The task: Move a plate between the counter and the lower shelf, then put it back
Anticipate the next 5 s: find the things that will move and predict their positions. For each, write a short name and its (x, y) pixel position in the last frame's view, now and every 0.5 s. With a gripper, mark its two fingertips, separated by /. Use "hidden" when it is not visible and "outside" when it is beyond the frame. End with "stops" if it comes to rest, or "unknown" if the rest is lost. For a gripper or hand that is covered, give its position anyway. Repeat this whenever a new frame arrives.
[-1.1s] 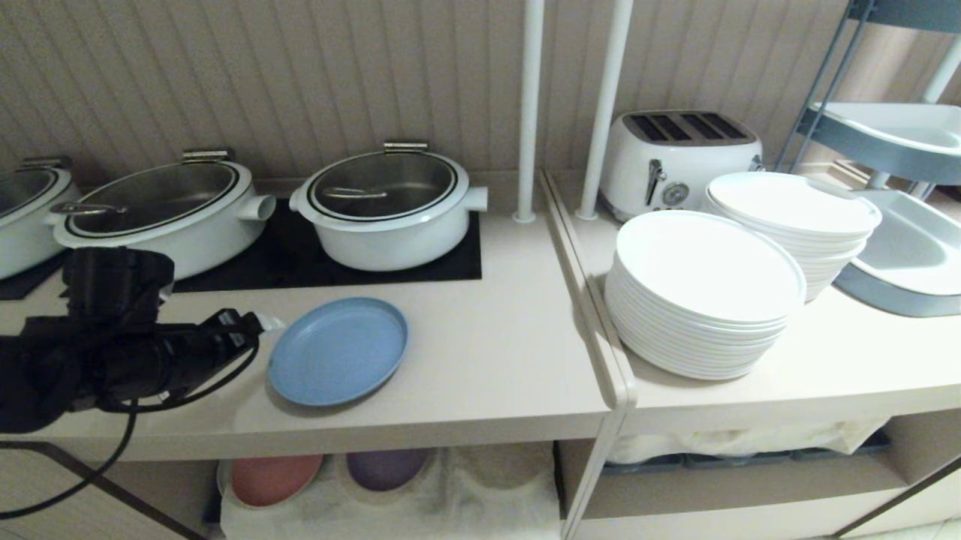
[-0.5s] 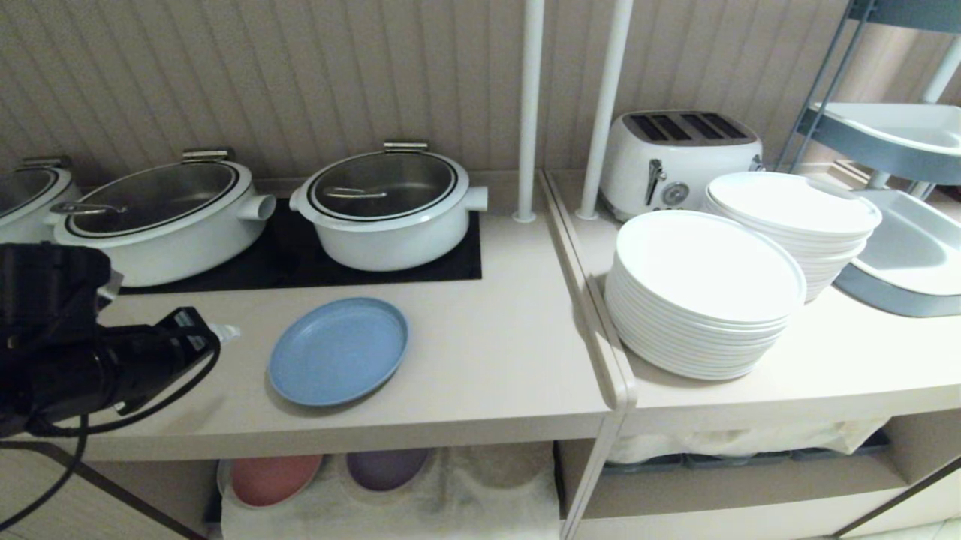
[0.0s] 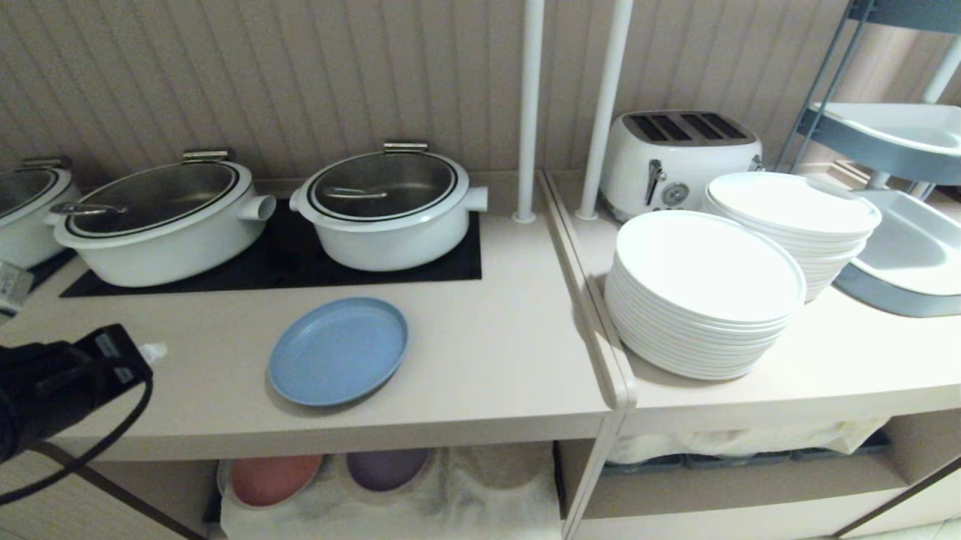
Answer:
robot's left gripper: (159, 353)/(161, 351) (96, 415)/(99, 414) (59, 510)/(62, 510) outside outside outside stops

